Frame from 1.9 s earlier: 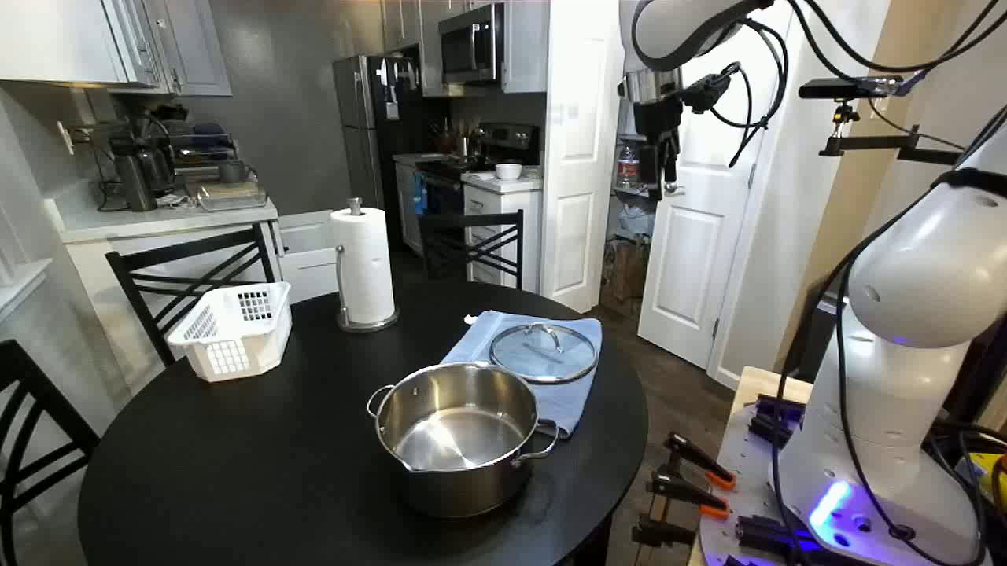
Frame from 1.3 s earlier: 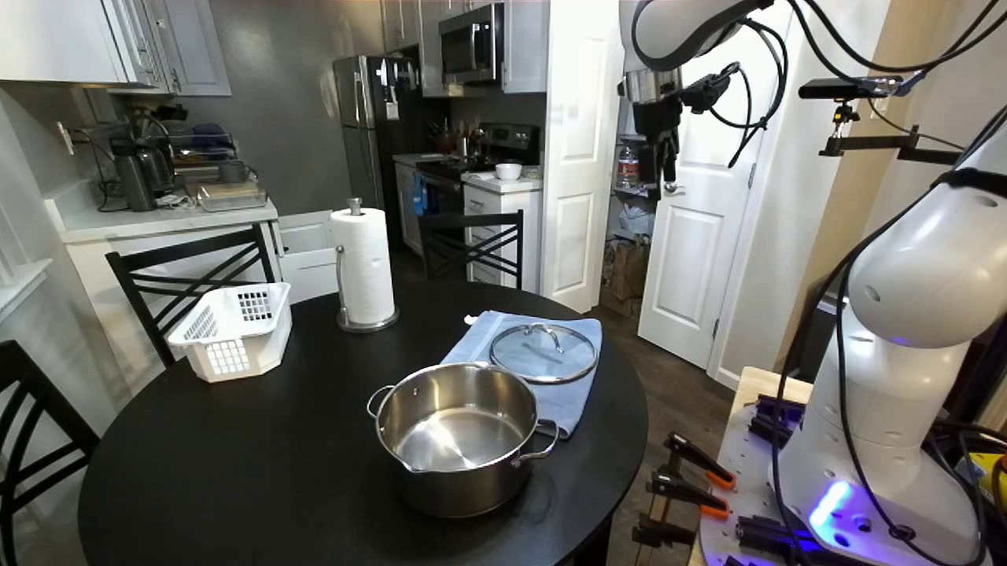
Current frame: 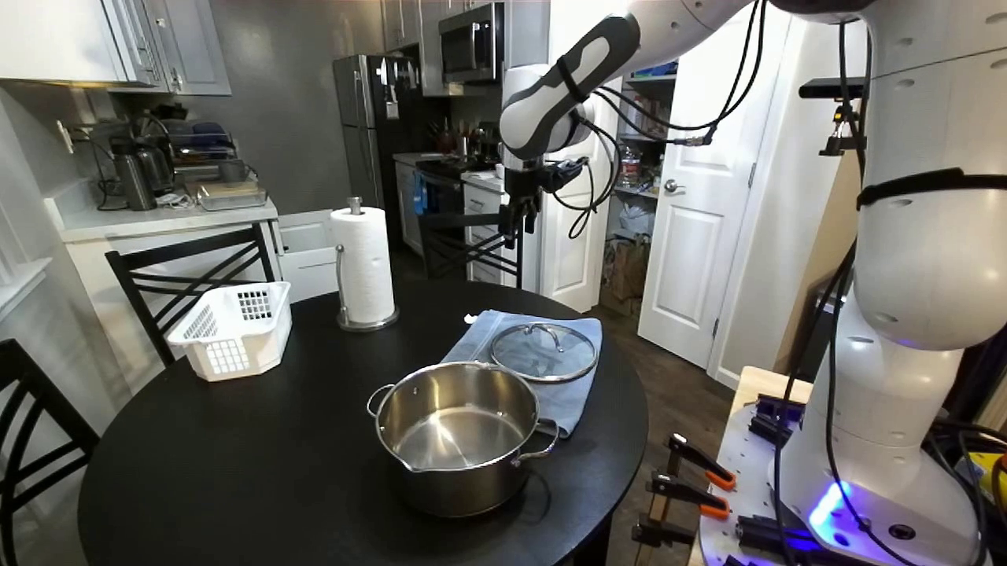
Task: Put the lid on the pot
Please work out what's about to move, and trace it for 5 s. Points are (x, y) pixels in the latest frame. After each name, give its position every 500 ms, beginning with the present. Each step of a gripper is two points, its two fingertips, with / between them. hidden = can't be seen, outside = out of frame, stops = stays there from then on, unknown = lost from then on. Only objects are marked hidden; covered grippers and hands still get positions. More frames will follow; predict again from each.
gripper: (529, 233)/(511, 248) (529, 233)/(510, 248) (505, 263)/(477, 263) (502, 301)/(472, 299) (522, 304)/(491, 307) (531, 330)/(501, 336) (539, 329)/(509, 337) (544, 321)/(514, 329) (567, 329)/(538, 336) stops

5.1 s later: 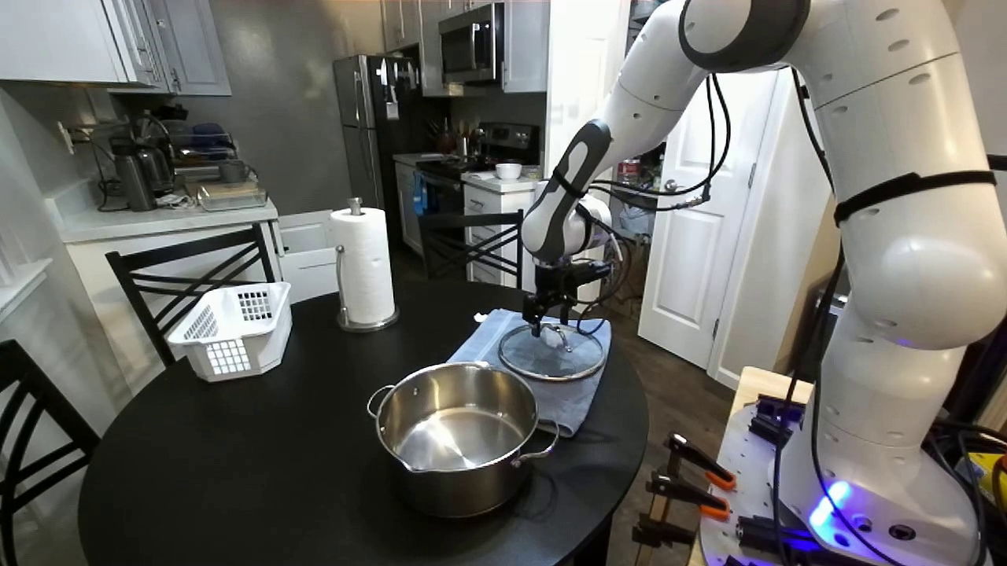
glass pot lid: (552, 351) (552, 351) (553, 347) (555, 342) (558, 313) (541, 286) (504, 274) (469, 295) (434, 316) (427, 329) (428, 335)
gripper: (563, 324)/(537, 335) (562, 332)/(548, 338) (559, 334)/(554, 336) (561, 326)/(556, 328) (565, 292)/(561, 295) (554, 264)/(550, 268) (503, 240)/(500, 244) (464, 252)/(461, 256) (435, 286)/(434, 292) (430, 303)/(430, 309) (430, 306)/(430, 312)

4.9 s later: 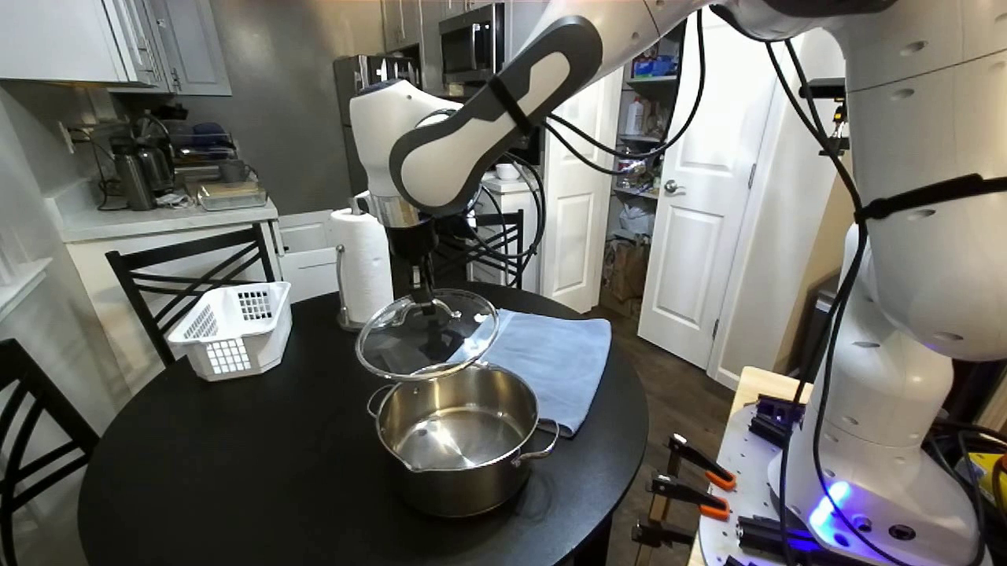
glass pot lid: (428, 333) (427, 340) (408, 373) (415, 373) (423, 373) (428, 378) (434, 394) (437, 405) (434, 409) (440, 410) (454, 414)
gripper: (431, 306)/(430, 312) (431, 311)/(431, 317) (416, 342)/(415, 349) (431, 354)/(430, 361) (434, 339)/(434, 347) (440, 342)/(440, 350) (452, 350)/(452, 357) (444, 370)/(445, 377) (444, 374)/(445, 380) (456, 378)/(456, 384) (467, 379)/(468, 386)

